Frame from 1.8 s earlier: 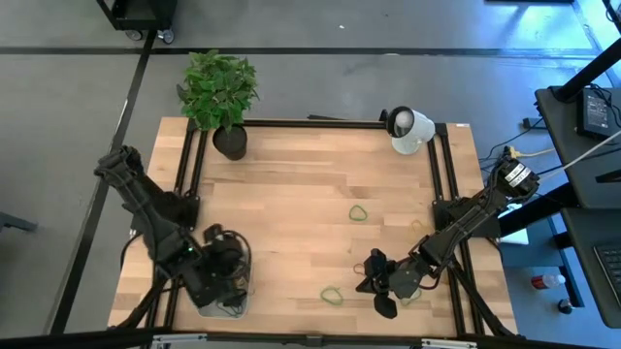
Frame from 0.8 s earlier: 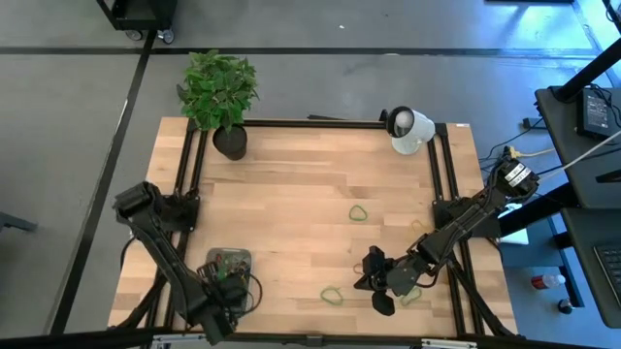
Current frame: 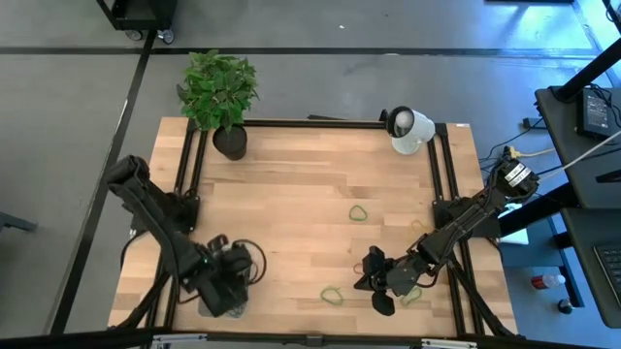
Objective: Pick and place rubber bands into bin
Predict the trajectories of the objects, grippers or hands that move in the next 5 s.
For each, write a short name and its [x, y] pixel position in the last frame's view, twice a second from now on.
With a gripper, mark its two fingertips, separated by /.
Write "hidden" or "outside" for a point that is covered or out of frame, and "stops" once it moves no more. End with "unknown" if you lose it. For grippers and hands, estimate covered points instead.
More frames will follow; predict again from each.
thin red rubber band: hidden hidden hidden hidden hidden [322, 240] [316, 238] [312, 234] [287, 230] hidden hidden
robot's left gripper: [243, 267]/[247, 277] [278, 246]/[278, 246] [280, 231]/[280, 231] [272, 221]/[272, 221] [280, 220]/[279, 225] [302, 218]/[298, 236] [321, 230]/[317, 249] [318, 239]/[318, 239] [301, 229]/[301, 229] [242, 244]/[242, 244] [222, 267]/[222, 267]
robot's right gripper: [355, 289]/[355, 289] [364, 272]/[364, 272] [392, 265]/[392, 264] [392, 264]/[397, 261] [386, 266]/[386, 265] [341, 242]/[341, 242] [314, 231]/[314, 231] [315, 230]/[315, 230] [325, 239]/[331, 230] [341, 252]/[346, 245] [347, 279]/[350, 272]

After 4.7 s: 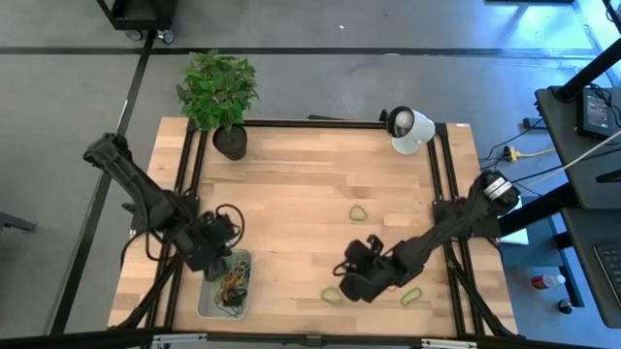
light green rubber band: [332, 296] [332, 296] [332, 296] [332, 296] [329, 288] [325, 280] [323, 271] [320, 260] [315, 252] hidden hidden
robot's left gripper: [232, 253]/[232, 254] [216, 271]/[218, 273] [221, 270]/[228, 278] [269, 257]/[271, 266] [273, 251]/[273, 258] [291, 239]/[290, 247] [313, 244]/[309, 260] [316, 246]/[314, 255] [312, 248]/[312, 248] [268, 243]/[268, 243] [224, 268]/[224, 268]
robot's right gripper: [342, 266]/[346, 260] [350, 284]/[353, 277] [360, 295]/[362, 288] [349, 297]/[349, 289] [330, 291]/[331, 284] [325, 285]/[325, 284] [322, 252]/[322, 252] [317, 245]/[317, 245] [316, 252]/[319, 245] [343, 278]/[348, 268] [350, 292]/[352, 285]

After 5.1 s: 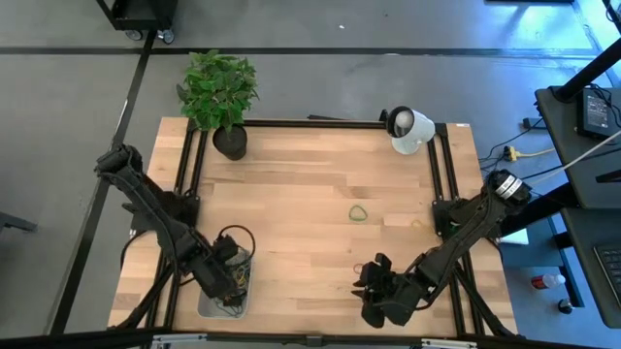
yellow rubber band: [419, 231] [419, 231] [419, 231] hidden hidden hidden hidden hidden hidden hidden [353, 225]
robot's left gripper: [223, 273]/[223, 273] [220, 274]/[224, 278] [235, 259]/[240, 264] [276, 218]/[278, 222] [283, 199]/[284, 203] [288, 193]/[289, 197] [301, 187]/[303, 197] [301, 192]/[303, 205] [301, 191]/[303, 204] [304, 187]/[306, 199] [308, 195]/[308, 209]
robot's right gripper: [352, 293]/[354, 286] [357, 296]/[358, 289] [366, 291]/[367, 287] [398, 253]/[402, 250] [408, 237]/[418, 236] [408, 236]/[408, 236] [395, 237]/[395, 237] [396, 239]/[401, 239] [396, 241]/[402, 240] [386, 244]/[386, 244] [356, 227]/[356, 227]

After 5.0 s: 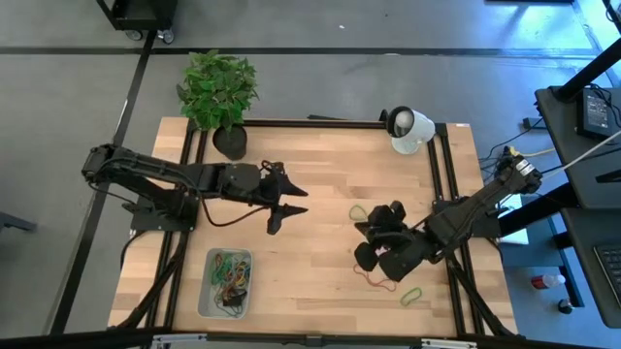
yellow rubber band: [353, 225] [335, 221] [329, 219] [330, 218] [331, 217] hidden hidden [234, 276] stops
robot's left gripper: [308, 195]/[308, 209] [326, 209]/[324, 229] [337, 220]/[335, 235] [336, 226]/[336, 226] [331, 215]/[331, 215] [302, 215]/[302, 216] [245, 241]/[245, 241] [215, 260]/[215, 260] [218, 279]/[219, 279] [216, 280]/[222, 286] [247, 262]/[252, 271]
robot's right gripper: [356, 227]/[356, 227] [335, 221]/[335, 221] [333, 222]/[333, 222] [334, 222]/[334, 222] [341, 228]/[344, 222] [351, 251]/[356, 242] [349, 268]/[352, 259] [351, 273]/[354, 264] stops

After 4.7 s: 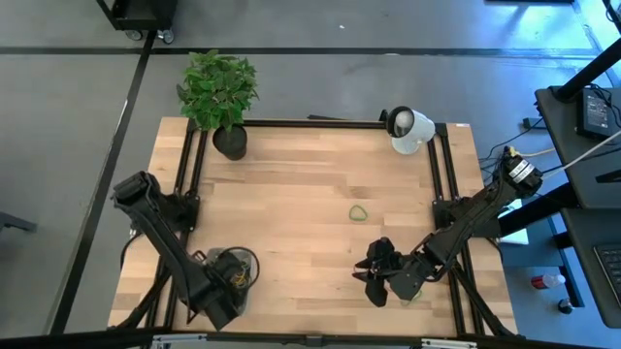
small green rubber band: [358, 213] [358, 213] [358, 213] [358, 213] hidden hidden hidden hidden hidden hidden [287, 216]
robot's left gripper: [217, 277]/[224, 285] [270, 256]/[274, 264] [292, 245]/[292, 252] [265, 226]/[264, 230] [249, 216]/[249, 220] [247, 221]/[247, 225] [250, 221]/[249, 225] [252, 222]/[251, 226] [252, 223]/[251, 226] [256, 221]/[254, 227] [266, 224]/[263, 238]
robot's right gripper: [353, 277]/[356, 268] [354, 278]/[356, 269] [366, 278]/[368, 275] [359, 258]/[360, 258] [354, 216]/[361, 213] [359, 221]/[363, 219] [350, 230]/[350, 230] [347, 234]/[351, 232] [350, 244]/[353, 242] [333, 241]/[333, 241] [298, 226]/[298, 226]

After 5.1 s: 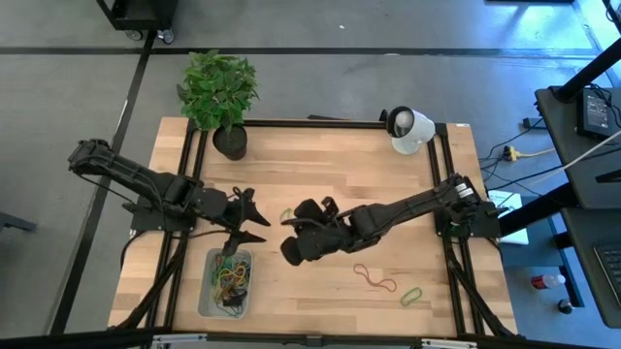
small green rubber band: [287, 216] [280, 215] [288, 225] [283, 230] [278, 232] [273, 236] [270, 238] [246, 258] [240, 278] hidden hidden
robot's left gripper: [270, 226]/[266, 241] [284, 232]/[279, 247] [284, 232]/[279, 248] [283, 232]/[279, 247] [279, 243]/[279, 244] [277, 244]/[277, 244] [273, 248]/[273, 248] [247, 261]/[247, 261] [230, 285]/[231, 287] [228, 281]/[234, 290] [238, 276]/[243, 285]
robot's right gripper: [292, 224]/[292, 224] [280, 224]/[280, 224] [291, 229]/[291, 229] [280, 232]/[280, 232] [280, 233]/[281, 232] [297, 246]/[301, 239] [337, 289]/[338, 286] [361, 312]/[361, 310] [371, 318]/[371, 317] [375, 317]/[375, 317] [402, 311]/[402, 311]

